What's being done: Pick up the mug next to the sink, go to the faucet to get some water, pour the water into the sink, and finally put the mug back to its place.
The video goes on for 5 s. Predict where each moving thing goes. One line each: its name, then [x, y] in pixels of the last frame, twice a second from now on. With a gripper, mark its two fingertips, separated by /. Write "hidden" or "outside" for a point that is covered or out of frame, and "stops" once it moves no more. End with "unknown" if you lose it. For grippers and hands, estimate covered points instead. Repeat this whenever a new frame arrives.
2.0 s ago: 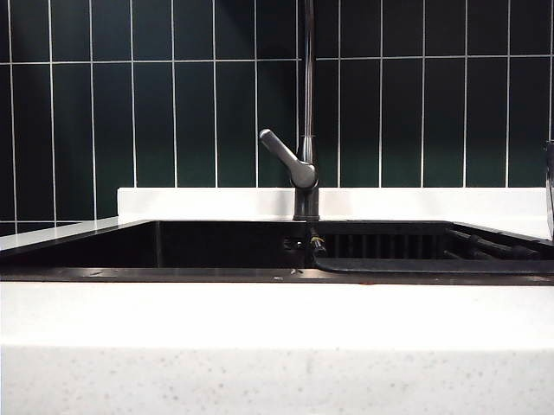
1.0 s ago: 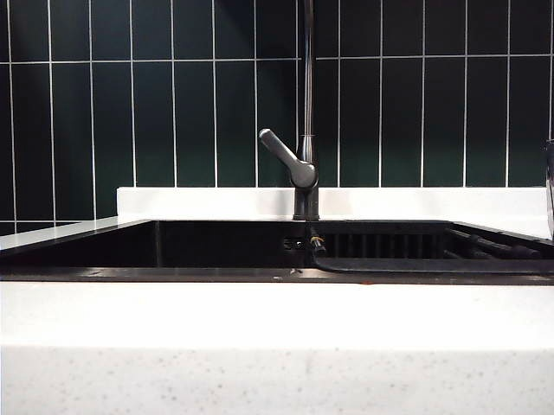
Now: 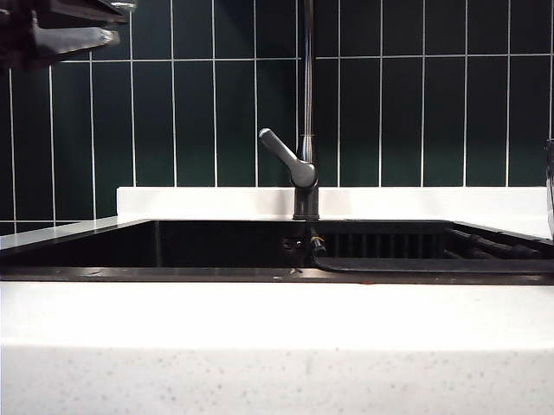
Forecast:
clear faceted mug: [551, 190] [550, 190] [549, 189] [549, 189] [549, 189] [549, 189] [550, 189] [539, 139] [487, 88] [407, 52] [350, 56]
robot's left gripper: [115, 26]/[126, 6] [119, 24]/[130, 4] [119, 23]/[130, 5] [117, 24]/[129, 7] [117, 16]/outside [128, 25]/[139, 10] [177, 87]/[195, 63] [213, 146]/[223, 122] [221, 154]/[230, 133] [228, 162]/[236, 143] [257, 160]/[268, 142]
robot's right gripper: outside outside outside outside outside outside outside outside [494, 87]/[495, 87] [422, 58]/[423, 59] [360, 89]/[361, 89]

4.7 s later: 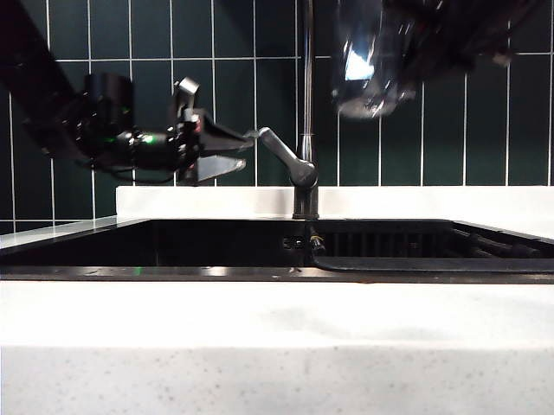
clear faceted mug: [370, 57] [333, 54] [317, 52] [313, 49] [308, 42] [300, 33] [293, 24] [293, 25] [294, 26] [294, 30] [293, 33]
robot's left gripper: [246, 162]/[255, 143] [267, 152]/[278, 135] [269, 152]/[281, 139] [271, 142]/[281, 131] [280, 128]/[289, 118] [281, 136]/[290, 125] [281, 139]/[290, 128] [283, 140]/[289, 130] [285, 142]/[286, 131] [279, 147]/[290, 137] [279, 155]/[291, 147]
robot's right gripper: [390, 83]/[391, 84] [346, 84]/[347, 84] [338, 79]/[339, 79] [333, 79]/[334, 79] [326, 75]/[327, 75] [313, 50]/[313, 51] [315, 46]/[316, 47] [315, 48]/[316, 49] [315, 49]/[316, 49] [315, 52]/[316, 52] [315, 58]/[315, 59]

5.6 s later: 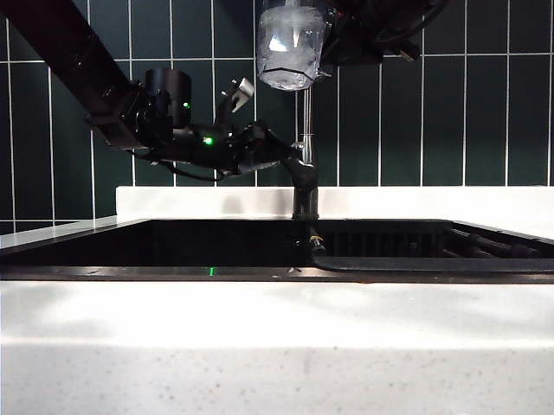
clear faceted mug: [292, 36] [292, 38] [293, 41] [294, 44] [294, 46] [298, 52] [318, 77] [365, 110] [402, 134] [426, 146] [442, 152]
robot's left gripper: [275, 158]/[295, 152] [274, 149]/[294, 144] [270, 157]/[287, 151] [251, 154]/[263, 145] [240, 150]/[240, 149] [216, 118]/[217, 118] [172, 60]/[173, 59] [146, 14]/[148, 12] [125, 23]/[127, 21] [99, 4]/[100, 1] outside
robot's right gripper: [312, 59]/[313, 59] [312, 59]/[313, 60] [313, 64]/[313, 65] [313, 65]/[313, 66] [313, 69]/[314, 70] [320, 79]/[321, 79] [338, 94]/[339, 94] [387, 105]/[388, 105] [412, 123]/[413, 123] [431, 124]/[431, 123] [432, 129]/[432, 129]

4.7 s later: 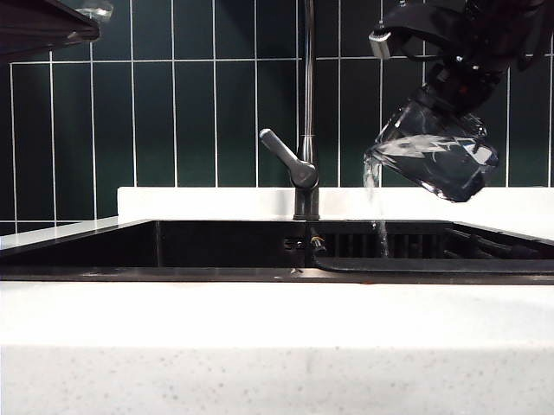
clear faceted mug: [433, 148] [447, 151] [461, 141] [471, 124] [471, 114] [441, 93] [489, 56] [549, 79] [543, 132] [540, 167] [538, 173]
robot's left gripper: [90, 7]/[92, 4] outside outside outside outside outside outside stops
robot's right gripper: [434, 126]/[435, 125] [431, 127]/[432, 127] [426, 112]/[426, 111] [440, 85]/[440, 84] [441, 82]/[441, 81] [454, 63]/[455, 62] [537, 48]/[538, 48] outside outside outside outside

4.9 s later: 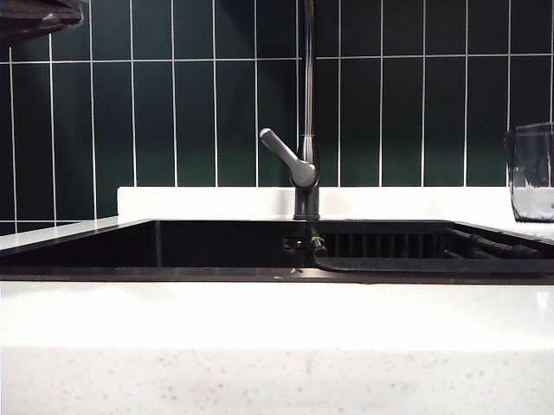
clear faceted mug: [537, 173] [542, 176] [543, 181] [539, 188] [541, 189] [537, 188] [536, 188] [537, 189] stops
robot's left gripper: outside [65, 19]/[67, 16] [1, 14]/[3, 12] outside outside outside outside outside outside outside outside

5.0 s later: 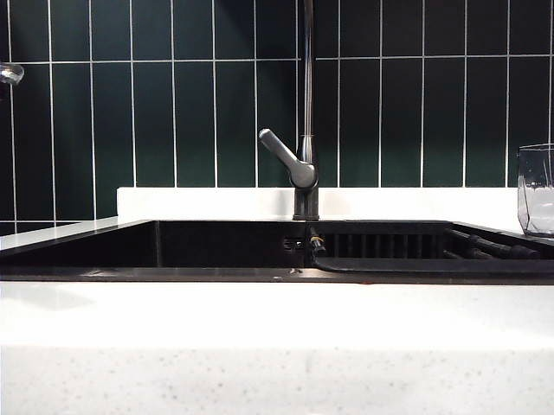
robot's left gripper: outside outside outside outside outside outside outside/[1, 70] outside/[1, 69] outside/[0, 43] outside outside

